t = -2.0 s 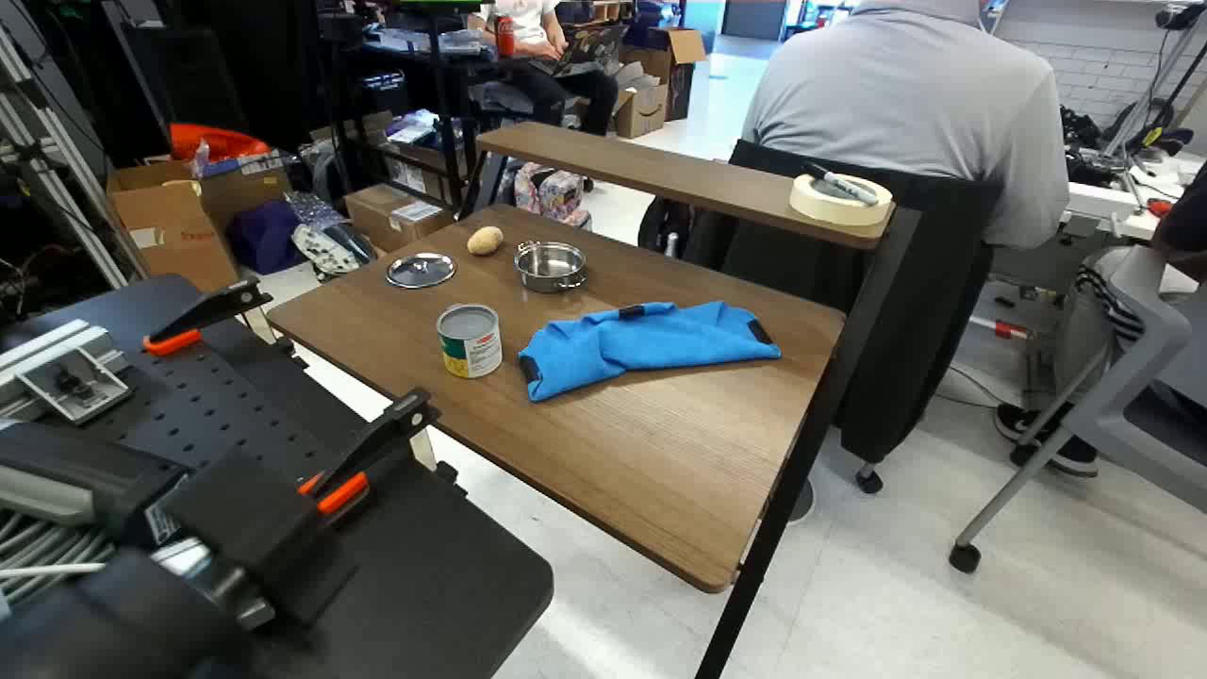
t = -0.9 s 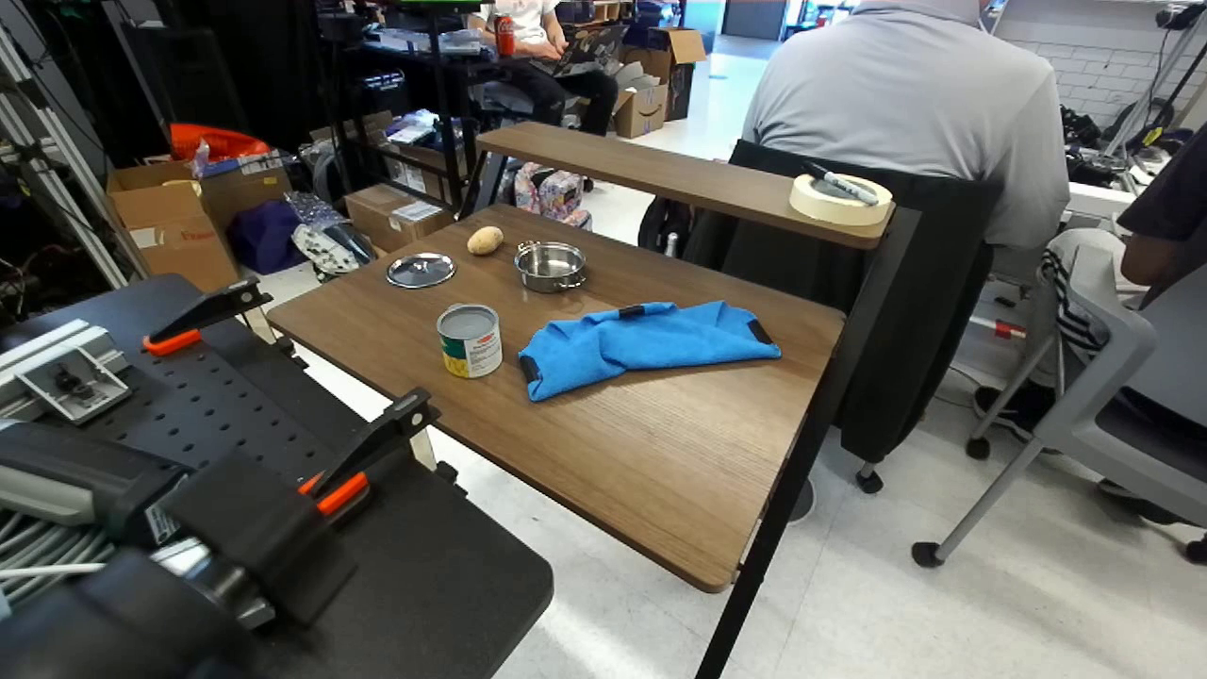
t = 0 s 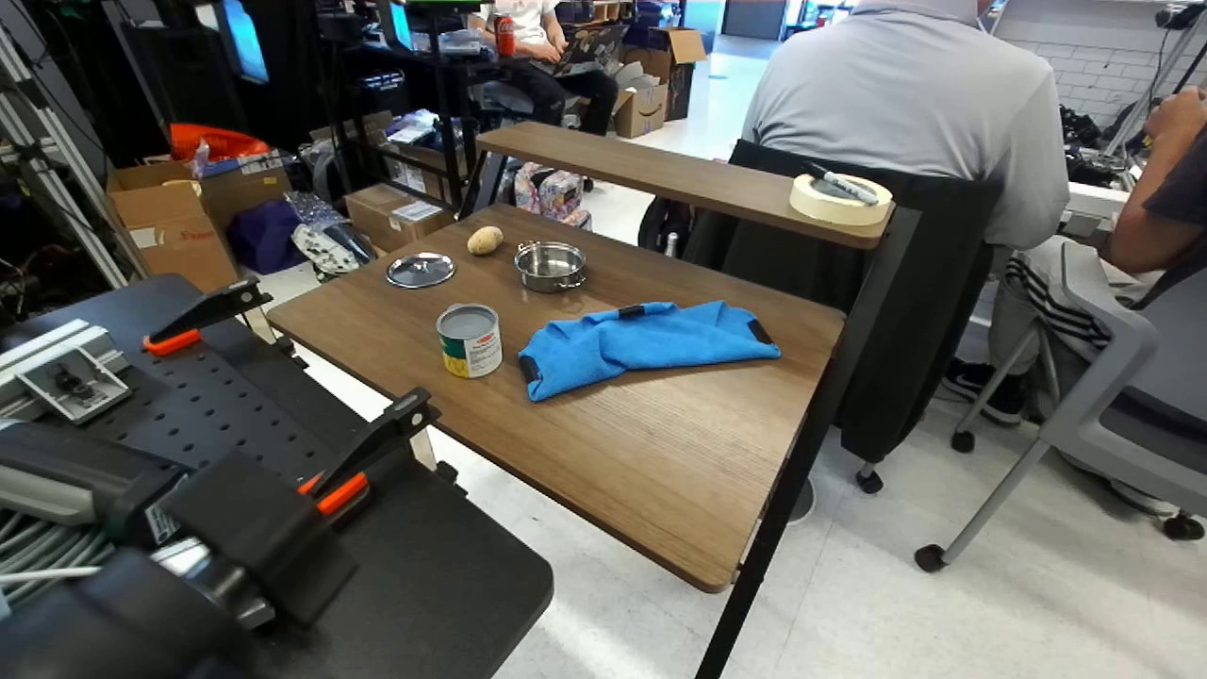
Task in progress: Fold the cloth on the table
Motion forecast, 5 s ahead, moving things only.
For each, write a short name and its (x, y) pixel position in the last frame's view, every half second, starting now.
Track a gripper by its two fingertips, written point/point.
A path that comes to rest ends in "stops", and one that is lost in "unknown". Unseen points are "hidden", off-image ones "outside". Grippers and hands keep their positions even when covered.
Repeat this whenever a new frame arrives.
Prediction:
gripper: (400, 46)/(262, 74) (423, 62)/(286, 87) (438, 84)/(306, 108) (523, 142)/(406, 159) (591, 213)/(490, 223) (590, 281)/(496, 287) (590, 329)/(494, 335) (578, 359)/(488, 365) (559, 357)/(478, 366) stops

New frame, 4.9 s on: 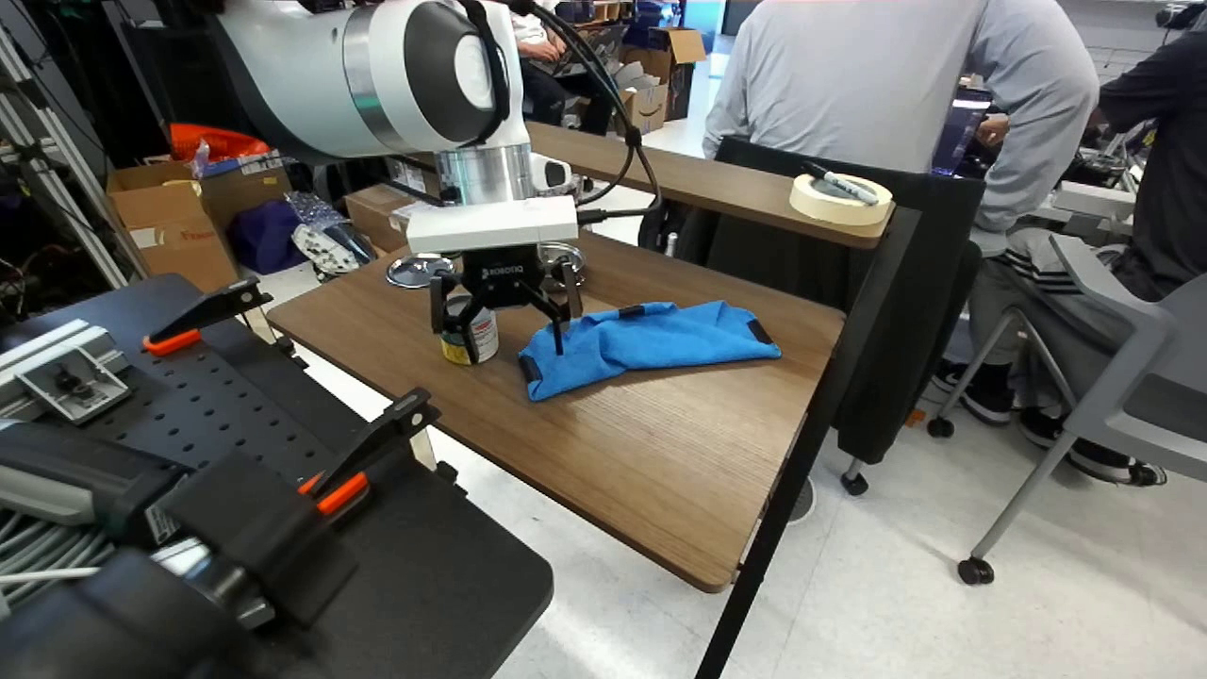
gripper: (556, 352)/(479, 362) (529, 339)/(451, 351) (522, 342)/(438, 352) (541, 349)/(458, 359) (559, 356)/(480, 365) (559, 363)/(483, 372) (557, 369)/(502, 377) (539, 372)/(527, 374) (538, 372)/(527, 373) (539, 308)/(526, 308) (566, 260)/(553, 259)

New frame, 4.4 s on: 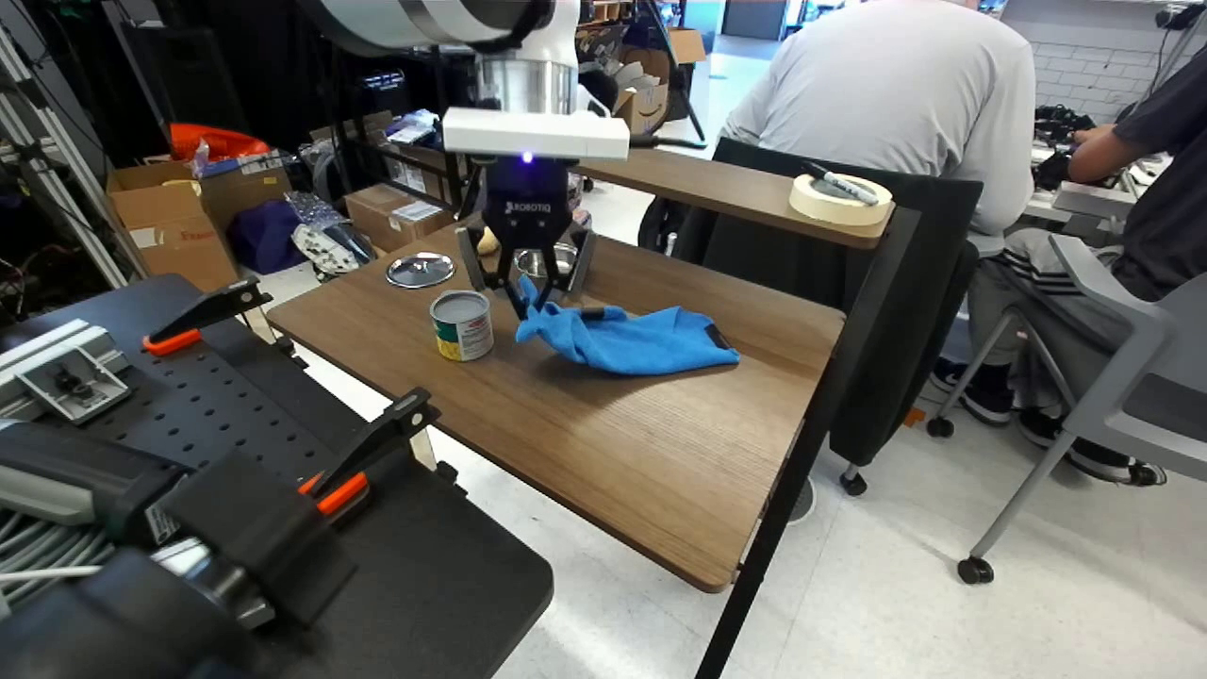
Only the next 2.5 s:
blue cloth: (622, 336) (627, 334) (633, 332) (638, 330) (654, 334) (662, 336)
gripper: (537, 324)/(524, 324) (560, 262)/(546, 261) (593, 272)/(582, 270) (642, 292)/(631, 290) (678, 318)/(667, 316) (704, 345)/(681, 341)

